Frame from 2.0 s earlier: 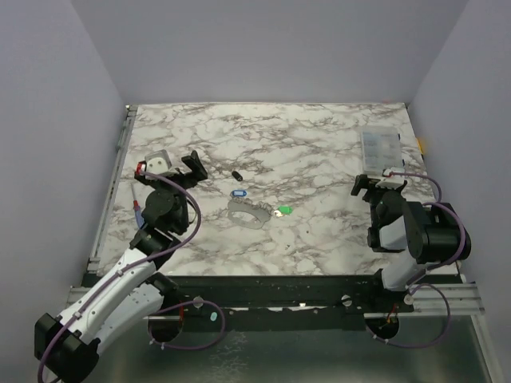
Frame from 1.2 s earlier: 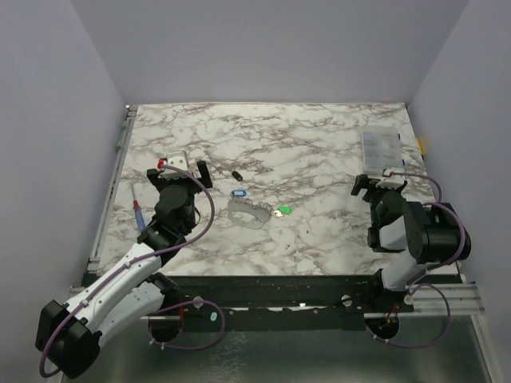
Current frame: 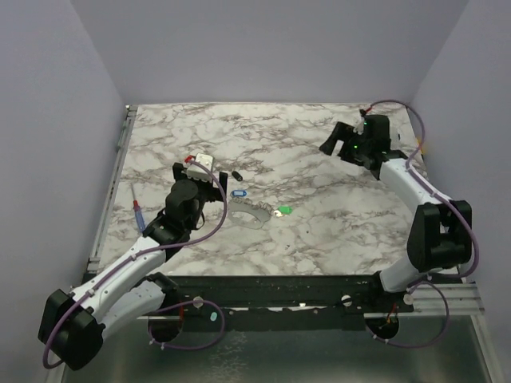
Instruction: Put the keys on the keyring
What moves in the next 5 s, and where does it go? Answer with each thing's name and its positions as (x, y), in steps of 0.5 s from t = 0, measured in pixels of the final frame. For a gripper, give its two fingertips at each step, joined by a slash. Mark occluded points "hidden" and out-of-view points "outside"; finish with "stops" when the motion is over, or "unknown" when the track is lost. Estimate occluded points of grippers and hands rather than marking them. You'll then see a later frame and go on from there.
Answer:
robot's right gripper: (321, 148)/(342, 156) (283, 187)/(299, 182) (274, 197)/(283, 192) (269, 197)/(276, 195) (266, 197)/(272, 197) (263, 200)/(269, 200) (264, 204)/(269, 204) stops

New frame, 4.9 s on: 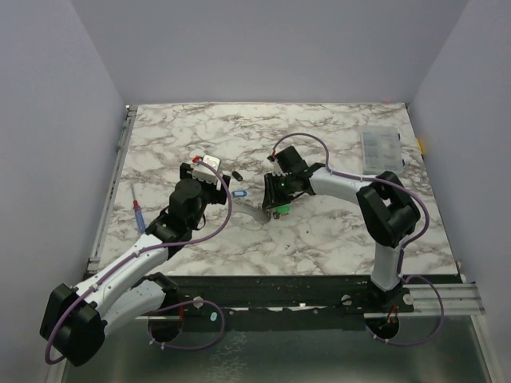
robot's right gripper: (263, 207)/(269, 207) (263, 207)/(268, 206) (263, 207)/(266, 207) (262, 207)/(268, 206) (263, 207)/(266, 207) (265, 207)/(265, 207) (267, 201)/(267, 201) (265, 197)/(272, 195) (266, 203)/(273, 202) (266, 204)/(272, 202) (265, 205)/(270, 204)

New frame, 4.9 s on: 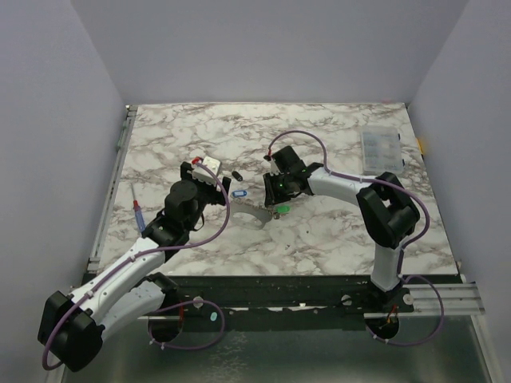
robot's right gripper: (266, 205)/(270, 204) (266, 206)/(266, 205) (265, 203)/(265, 203) (265, 189)/(265, 189) (264, 195)/(274, 191) (258, 193)/(269, 189) (262, 213)/(272, 210) (262, 197)/(273, 195) (269, 199)/(277, 197) (272, 203)/(277, 201) (275, 201)/(275, 201)

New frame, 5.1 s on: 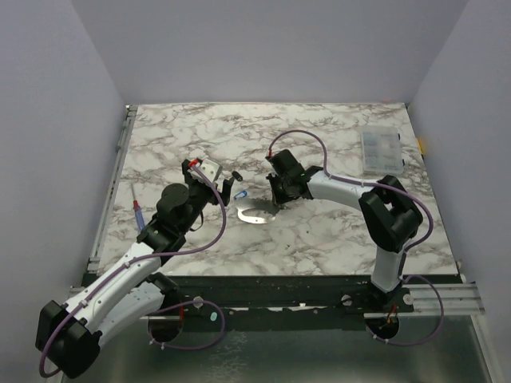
metal keyring plate: (257, 211) (263, 206) (271, 197) (266, 203) (259, 222) (260, 232) (258, 239) (257, 236) (258, 238) (264, 243) (267, 241)
blue key tag: (241, 195) (244, 194) (257, 194) (251, 217) (240, 242) (254, 246) (246, 264) (245, 249) (254, 252) (256, 265) (258, 266)
key with green tag: hidden hidden (277, 176) hidden (259, 213) (257, 217) (258, 221) (262, 221) hidden hidden hidden
robot's left gripper: (209, 164)/(234, 177) (209, 164)/(234, 177) (209, 162)/(236, 177) (220, 165)/(242, 184) (237, 188)/(247, 208) (250, 209)/(253, 222) (256, 217)/(257, 227) (258, 220)/(259, 229) (259, 219)/(260, 230) (261, 218)/(261, 235) (262, 219)/(262, 234)
robot's right gripper: (276, 200)/(276, 200) (279, 192)/(279, 192) (275, 181)/(275, 181) (267, 188)/(267, 188) (262, 208)/(262, 208) (264, 222)/(264, 222) (264, 227)/(264, 227) stops

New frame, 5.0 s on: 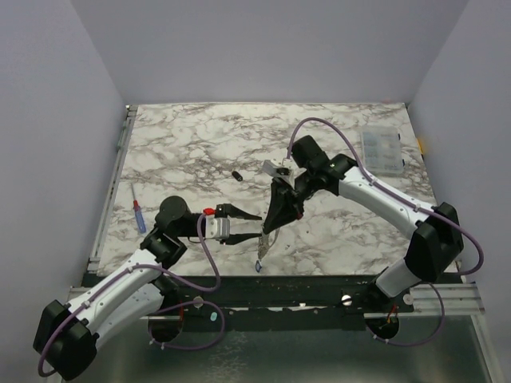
metal keyring plate: (267, 241) (264, 240) (262, 239) (266, 233) (259, 216) (249, 205) (254, 198) (249, 196) stops
blue key tag: (258, 266) (253, 263) (249, 259) hidden (234, 232) (234, 229) (259, 225) (250, 221) (243, 226) (245, 225) (245, 222)
robot's left gripper: (262, 219)/(262, 234) (263, 226)/(263, 229) (262, 226)/(262, 226) (260, 220)/(260, 220) (257, 202)/(257, 202) (250, 186)/(250, 186) (247, 182)/(247, 183) stops
robot's right gripper: (264, 231)/(264, 231) (262, 230)/(262, 230) (262, 230)/(262, 230) (269, 231)/(263, 221) (265, 210)/(265, 198) (265, 197)/(268, 185) (260, 192)/(261, 183) (255, 190)/(257, 183) (252, 189)/(253, 181) stops

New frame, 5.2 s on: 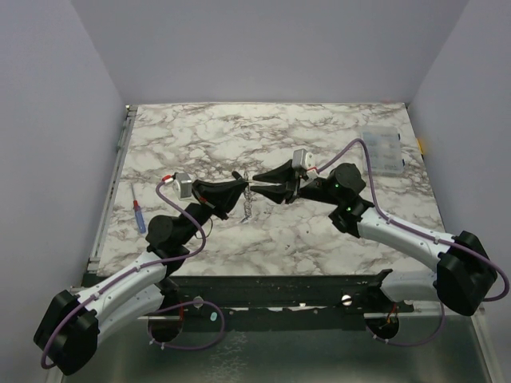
metal keyring plate: (248, 196) (250, 197) (252, 198) (252, 197) (249, 202) (259, 206) (267, 214) (268, 218) (269, 218) (274, 221) (276, 223)
blue key tag: (244, 220) (252, 223) (258, 224) (256, 222) (251, 230) (258, 232) (268, 242) (269, 246) (263, 240) (268, 241) (269, 249)
key with green tag: hidden hidden hidden hidden (244, 189) hidden hidden hidden (270, 208) (276, 211) hidden
robot's left gripper: (246, 179)/(246, 179) (246, 180)/(246, 180) (247, 180)/(247, 180) (247, 180)/(247, 180) (229, 180)/(247, 196) (214, 170)/(237, 177) (223, 172)/(249, 178) (221, 176)/(245, 185) (209, 177)/(237, 179) (211, 175)/(239, 175) (225, 178)/(246, 176)
robot's right gripper: (251, 187)/(252, 177) (250, 185)/(252, 178) (250, 184)/(251, 178) (249, 181)/(249, 180) (250, 184)/(250, 184) (261, 190)/(261, 190) (268, 199)/(268, 199) (269, 203)/(269, 203) (274, 207)/(274, 207) (280, 210)/(280, 210) (283, 212)/(283, 212)

